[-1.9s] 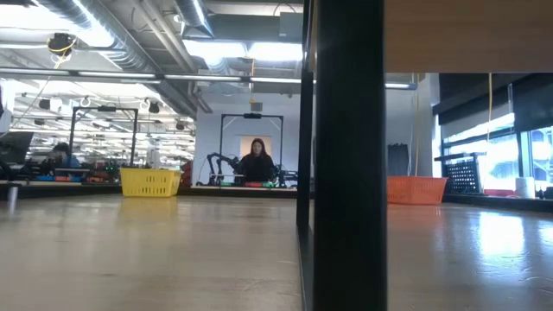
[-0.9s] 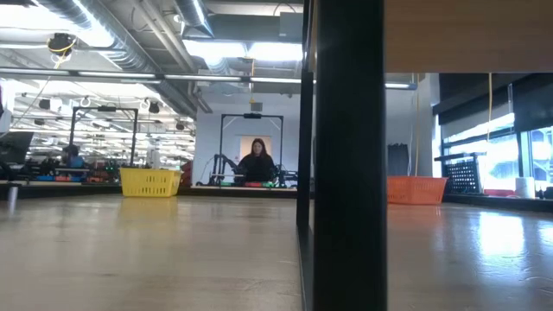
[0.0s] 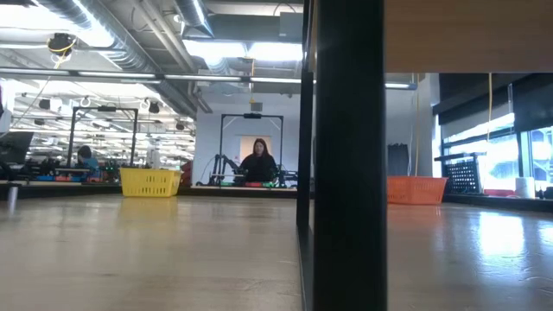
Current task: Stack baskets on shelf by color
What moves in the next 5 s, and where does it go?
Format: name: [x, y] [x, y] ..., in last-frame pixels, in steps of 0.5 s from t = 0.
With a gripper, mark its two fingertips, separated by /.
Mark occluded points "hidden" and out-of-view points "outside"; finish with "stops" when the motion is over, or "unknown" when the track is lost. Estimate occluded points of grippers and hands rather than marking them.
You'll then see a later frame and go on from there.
robot's left gripper: outside outside outside outside outside outside outside [162, 26]/[170, 24] [159, 55]/[167, 55] [174, 83]/[181, 82] [191, 129]/[198, 128]
robot's right gripper: outside outside outside outside outside outside outside outside outside [374, 3]/[378, 9] [364, 40]/[370, 44]

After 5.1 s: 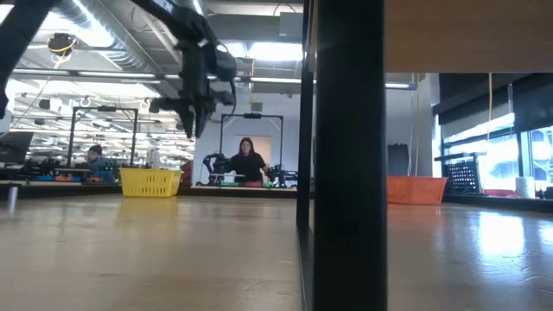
yellow plastic basket: [150, 182] [150, 182] [150, 182] [150, 182] [150, 182] [149, 182] [152, 182] [185, 184] [233, 186] [253, 187] [256, 187]
robot's left gripper: [192, 138]/[198, 137] [185, 151]/[192, 152] [175, 166]/[182, 167] [183, 167]/[189, 167] [179, 167]/[186, 167] [175, 182]/[182, 182] [175, 184]/[180, 185] [196, 185]/[196, 185] [207, 187]/[207, 187] [224, 188]/[221, 188] [228, 187]/[220, 187]
robot's right gripper: [362, 50]/[368, 53] [358, 78]/[364, 79] [358, 80]/[364, 81] [358, 80]/[364, 81] [358, 81]/[364, 81] [359, 81]/[364, 81] [359, 81]/[364, 81] [357, 81]/[363, 81] [354, 81]/[358, 81] stops

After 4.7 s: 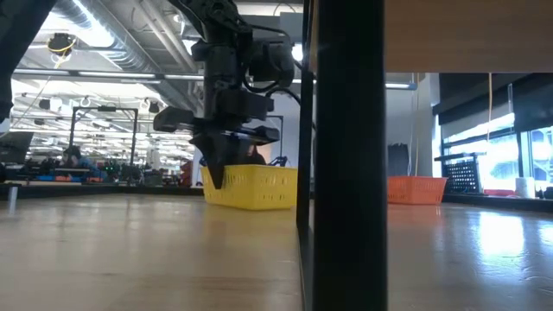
yellow plastic basket: [254, 187] [257, 187] [261, 187] [262, 187] [262, 187] [262, 187] [263, 186] [266, 186] [268, 185] [267, 178] [277, 114]
robot's left gripper: [227, 189]/[220, 188] [229, 172]/[221, 173] [227, 126]/[221, 124] [225, 76]/[223, 75] [222, 64]/[220, 63] stops
robot's right gripper: [352, 80]/[357, 81] [352, 80]/[357, 81] [344, 71]/[346, 75] [335, 84]/[334, 90] [295, 136]/[300, 142] [295, 167]/[301, 171] [290, 169]/[296, 174] [286, 187]/[292, 191] [285, 193]/[288, 195] [285, 189]/[285, 189] [293, 128]/[293, 128]

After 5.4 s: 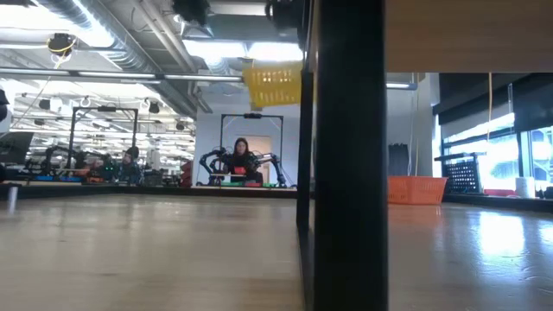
yellow plastic basket: [292, 84] [318, 22] hidden hidden hidden hidden hidden hidden hidden hidden hidden
robot's left gripper: [210, 24]/[206, 20] outside outside outside outside outside outside stops
robot's right gripper: [303, 90]/[303, 90] [318, 37]/[318, 37] outside outside outside outside outside outside outside outside outside

